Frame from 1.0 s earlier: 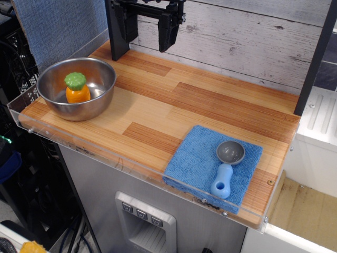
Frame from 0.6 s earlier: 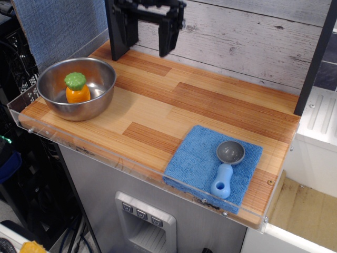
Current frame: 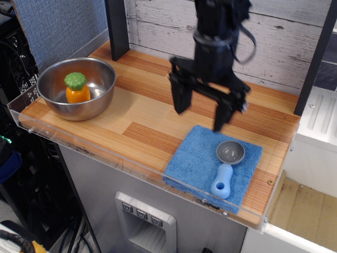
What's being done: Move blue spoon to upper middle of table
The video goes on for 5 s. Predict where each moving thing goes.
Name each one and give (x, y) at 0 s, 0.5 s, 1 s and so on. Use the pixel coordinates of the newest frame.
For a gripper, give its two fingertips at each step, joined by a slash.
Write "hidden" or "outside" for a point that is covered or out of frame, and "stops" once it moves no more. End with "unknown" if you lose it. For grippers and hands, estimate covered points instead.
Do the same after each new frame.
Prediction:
blue and gray spoon: (227, 167) (227, 167) (229, 168) (227, 162) (217, 131) (206, 100) (192, 89) (177, 83) (168, 81) stops
black robot gripper: (180, 113)/(218, 130) (198, 143)/(235, 162) (205, 160)/(239, 180) (208, 168)/(240, 188) (202, 138)/(226, 153) (196, 109)/(213, 117) (182, 97)/(197, 103) (167, 88)/(180, 95) (155, 86)/(172, 93) (165, 75)/(188, 88) (174, 81)/(202, 96)

